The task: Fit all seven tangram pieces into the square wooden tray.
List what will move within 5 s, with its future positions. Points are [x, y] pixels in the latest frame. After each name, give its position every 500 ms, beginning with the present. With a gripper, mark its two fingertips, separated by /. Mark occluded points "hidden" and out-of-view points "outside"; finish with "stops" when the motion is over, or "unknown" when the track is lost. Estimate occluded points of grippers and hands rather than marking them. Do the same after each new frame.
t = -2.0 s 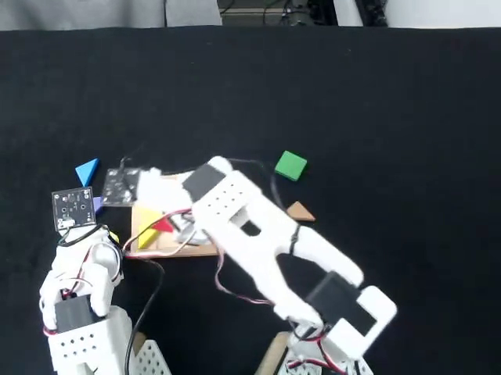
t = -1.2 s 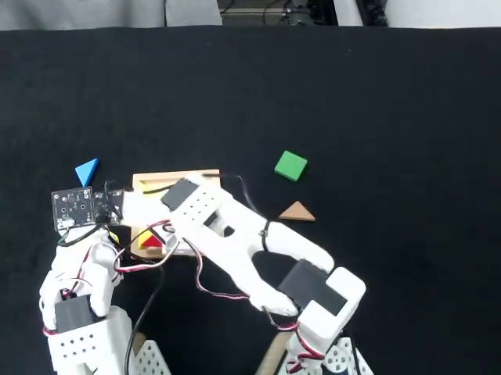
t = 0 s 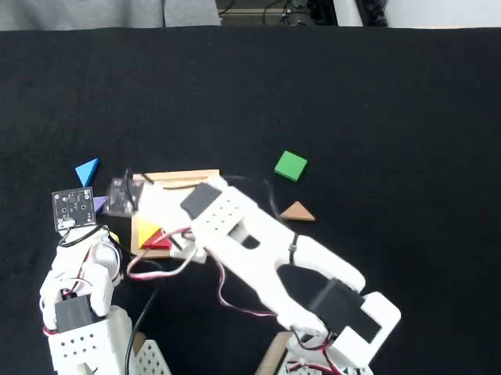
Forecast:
tan triangle: [297, 213] [297, 213] [297, 213] [297, 213] [297, 213] hidden [297, 213] [297, 213] [297, 212] [294, 205] [283, 184]
right gripper: [205, 247]/[210, 236] [203, 244]/[208, 233] [201, 241]/[206, 230] [197, 218]/[203, 210] [193, 214]/[200, 206] [231, 184]/[239, 176] [275, 190]/[284, 183] [308, 213]/[317, 206] [320, 227]/[329, 221] [310, 211]/[319, 205] [294, 184]/[304, 179]

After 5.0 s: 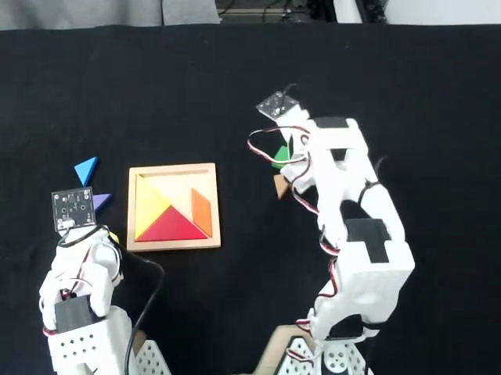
tan triangle: [283, 184] [270, 184] [270, 184] [270, 184] [270, 184] [270, 184] [270, 184] [270, 184] [272, 184] [251, 188] [215, 227]
right gripper: [294, 184]/[304, 179] [282, 180]/[291, 173] [293, 194]/[303, 187] [295, 200]/[306, 195] [263, 181]/[281, 181] [258, 180]/[279, 185] [258, 182]/[278, 186] [263, 181]/[282, 185] [265, 181]/[281, 185] [243, 185]/[259, 187] [203, 197]/[215, 196]

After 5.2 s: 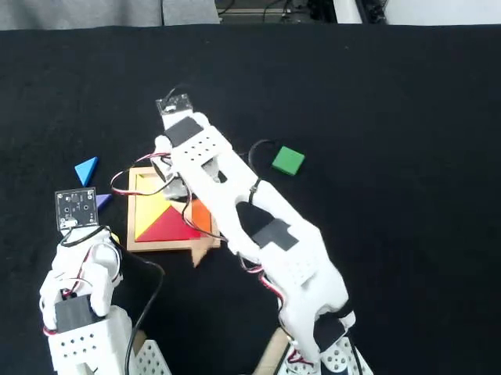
tan triangle: [201, 252] [202, 257] [202, 257] hidden hidden [219, 257] [261, 244] [261, 244] [261, 244] [263, 234] [261, 231]
right gripper: [186, 204]/[196, 202] [219, 186]/[230, 180] [228, 245]/[239, 236] [206, 261]/[217, 252] [200, 264]/[210, 255] [214, 263]/[226, 254] [255, 245]/[267, 238] [270, 240]/[284, 234] [265, 250]/[278, 242] [270, 229]/[283, 223] [273, 211]/[285, 205]

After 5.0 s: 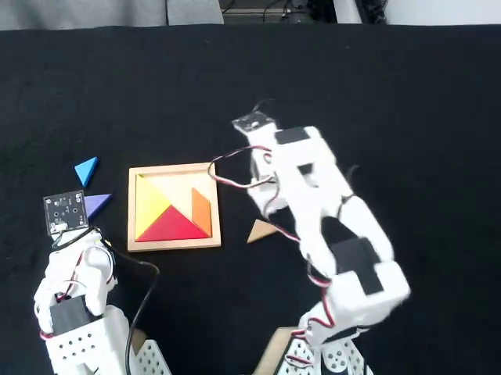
right gripper: [273, 211]/[285, 205] [277, 238]/[289, 231] [270, 217]/[282, 210] [262, 213]/[276, 208] [253, 217]/[270, 214] [244, 220]/[264, 220] [242, 222]/[263, 222] [242, 223]/[263, 224] [241, 223]/[263, 224] [243, 221]/[264, 222] [248, 221]/[266, 222]

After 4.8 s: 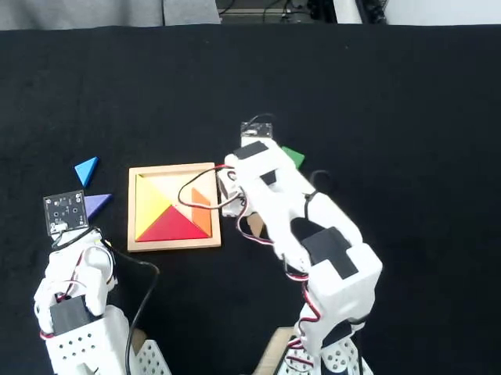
tan triangle: [257, 223] [256, 223] [242, 210] [207, 197] [177, 207] [176, 207] [180, 204] stops
right gripper: [247, 221]/[266, 222] [248, 221]/[265, 221] [234, 209]/[251, 208] [199, 196]/[215, 194] [170, 205]/[186, 203] [168, 206]/[184, 203] [170, 204]/[187, 201] [171, 201]/[189, 197] [172, 198]/[190, 193] [185, 193]/[204, 188] [256, 176]/[275, 169]

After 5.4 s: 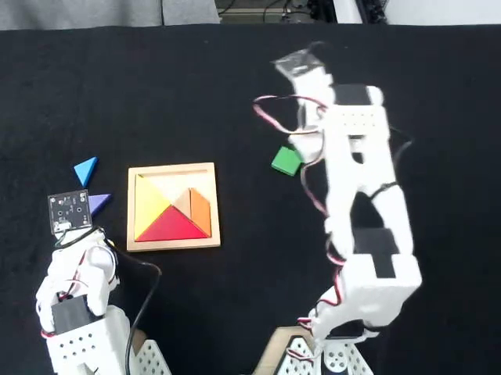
green square: [288, 160] hidden hidden [290, 162] [259, 149] [216, 170] [180, 193] [170, 193] [168, 192] [171, 189] [171, 189]
right gripper: [312, 162]/[332, 155] [297, 166]/[317, 154] [283, 170]/[302, 153] [282, 168]/[299, 155] [251, 155]/[268, 142] [208, 175]/[225, 162] [171, 198]/[188, 186] [162, 199]/[179, 186] stops

